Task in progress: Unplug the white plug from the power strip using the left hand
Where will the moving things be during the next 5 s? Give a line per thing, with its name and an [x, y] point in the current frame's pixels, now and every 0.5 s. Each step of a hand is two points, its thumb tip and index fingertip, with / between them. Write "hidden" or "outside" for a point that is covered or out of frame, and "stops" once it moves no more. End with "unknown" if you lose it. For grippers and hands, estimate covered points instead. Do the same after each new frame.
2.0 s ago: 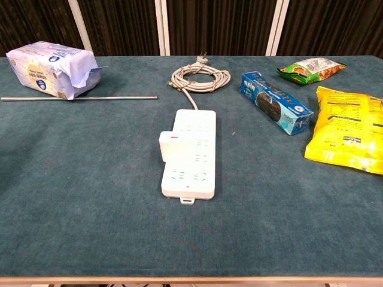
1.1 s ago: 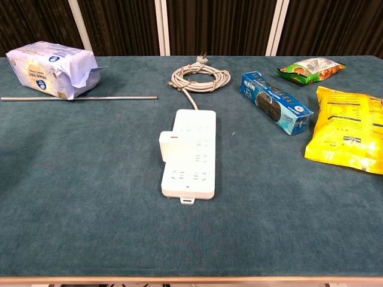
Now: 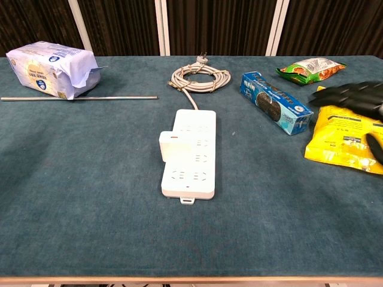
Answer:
left hand: outside outside outside [39, 124]/[70, 59] [78, 127]/[109, 67] [107, 138]/[135, 86] [133, 145]/[157, 102] [158, 146]/[174, 114] [167, 157]/[181, 130] [172, 164]/[184, 136] [175, 163]/[184, 138]
right hand: [368, 135]/[309, 103] [280, 187]/[229, 166] [255, 201]/[208, 181] [235, 198]/[192, 179] [224, 207]/[183, 188] [223, 209]/[183, 190] [225, 210]/[184, 192] [226, 211]/[185, 193] [227, 211]/[186, 193] [230, 211]/[189, 193] [233, 210]/[190, 192]

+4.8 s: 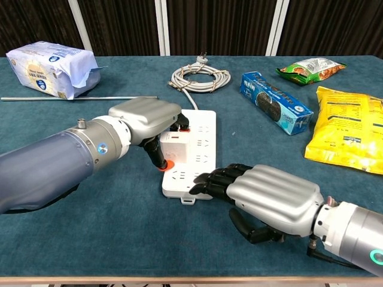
white plug: [175, 147] [177, 147] [179, 146] [179, 145] [182, 144] [182, 143] [180, 142] [187, 141] [186, 141] [188, 140] [190, 139]
white power strip: [192, 155] [193, 155] [195, 154] [196, 154] [197, 153] [197, 152] [196, 152] [198, 152] stops
left hand: [174, 164]/[184, 137] [177, 163]/[186, 139] [179, 161]/[188, 137] [180, 160]/[189, 137] [181, 159]/[190, 135] [181, 158]/[189, 134] [178, 155]/[185, 133] [183, 154]/[191, 131] [181, 153]/[187, 130] [184, 151]/[191, 129] [184, 148]/[192, 126]

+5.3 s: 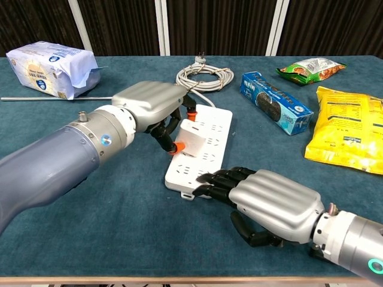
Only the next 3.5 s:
white plug: [190, 138] [191, 125] [184, 112] [150, 109] [131, 117] [115, 126] [116, 132] [121, 134]
left hand: [184, 146]/[191, 124] [187, 131]/[193, 112] [179, 117]/[185, 98] [147, 115]/[152, 98] [127, 122]/[133, 105] [107, 129]/[115, 110] [92, 128]/[103, 96] [59, 120]/[71, 71]
right hand: [233, 213]/[193, 193] [234, 214]/[193, 194] [235, 211]/[194, 191] [244, 188]/[205, 164] [269, 145]/[232, 117] [298, 115]/[262, 84] [330, 97]/[296, 66] outside

